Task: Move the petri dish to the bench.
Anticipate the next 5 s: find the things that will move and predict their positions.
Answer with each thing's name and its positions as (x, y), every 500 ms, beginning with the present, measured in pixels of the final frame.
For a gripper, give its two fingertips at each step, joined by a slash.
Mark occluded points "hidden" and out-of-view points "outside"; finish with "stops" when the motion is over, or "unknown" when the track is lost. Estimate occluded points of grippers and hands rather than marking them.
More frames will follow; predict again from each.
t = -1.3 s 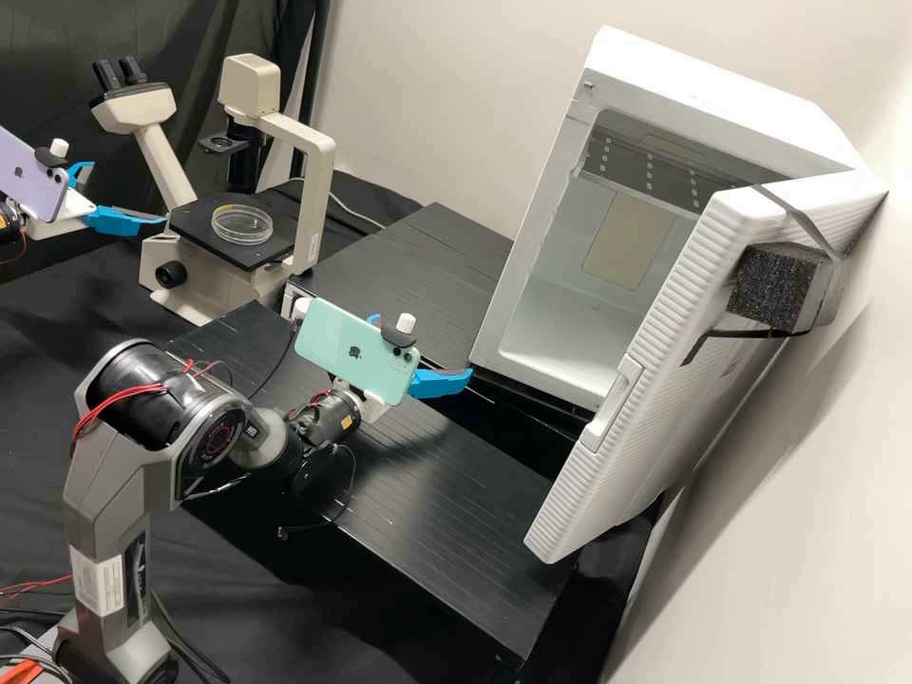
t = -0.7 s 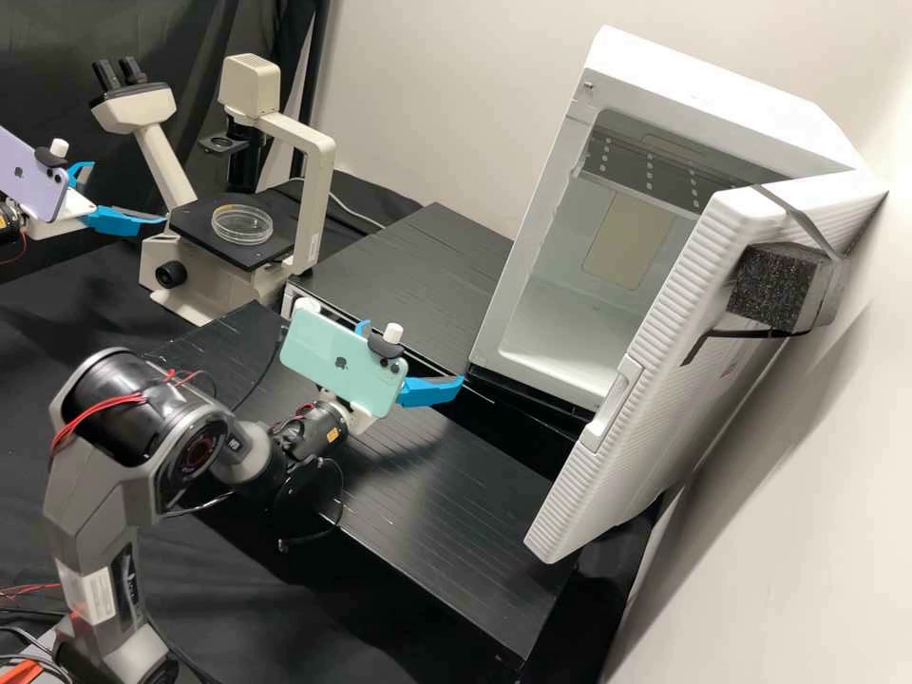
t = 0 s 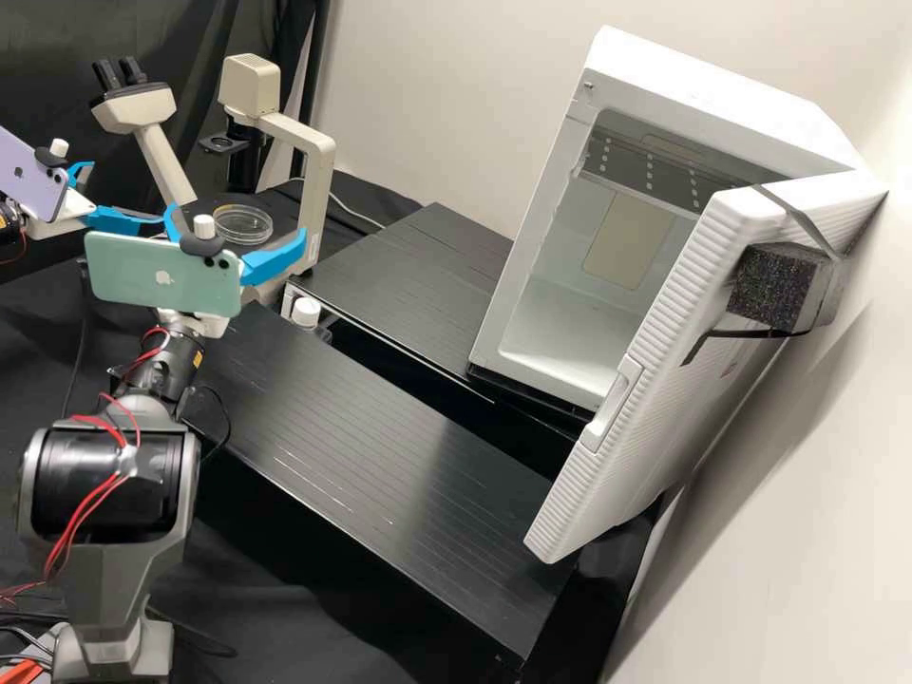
robot's right gripper: (302, 236)/(171, 211) (265, 202)/(142, 185) (262, 224)/(149, 196) (278, 229)/(172, 202) (279, 228)/(176, 186) (283, 243)/(186, 205) (285, 227)/(187, 194) (285, 236)/(190, 205) (285, 246)/(192, 214) (285, 247)/(192, 216) (278, 244)/(208, 221)

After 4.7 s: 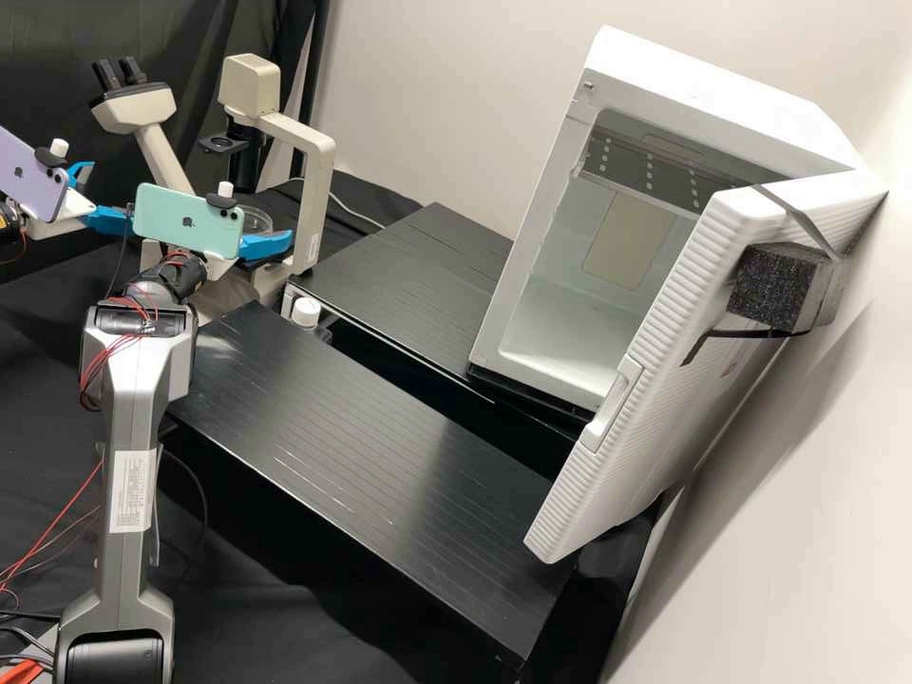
clear petri dish: (242, 224) (242, 224) (242, 224) (244, 227) (247, 231) (258, 238) (283, 283) (306, 345) (341, 406) (347, 425) (348, 432)
robot's right gripper: (277, 242)/(207, 219) (277, 243)/(207, 221) (277, 243)/(207, 221) (277, 243)/(207, 220) (284, 238)/(211, 215) (296, 235)/(214, 208) (327, 289)/(239, 253) (346, 359)/(260, 318) (384, 425)/(307, 375) (395, 451)/(298, 390) (395, 451)/(299, 390)

